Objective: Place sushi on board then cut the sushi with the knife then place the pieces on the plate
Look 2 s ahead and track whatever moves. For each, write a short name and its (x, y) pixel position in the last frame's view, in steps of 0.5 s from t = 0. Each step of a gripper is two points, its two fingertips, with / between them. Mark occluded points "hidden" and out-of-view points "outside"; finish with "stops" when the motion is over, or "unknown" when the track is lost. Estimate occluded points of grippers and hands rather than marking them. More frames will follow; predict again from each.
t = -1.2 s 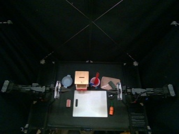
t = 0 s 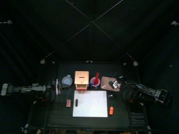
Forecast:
right gripper: (112, 83)/(115, 87) (111, 84)/(114, 88) (110, 84)/(114, 88) stops

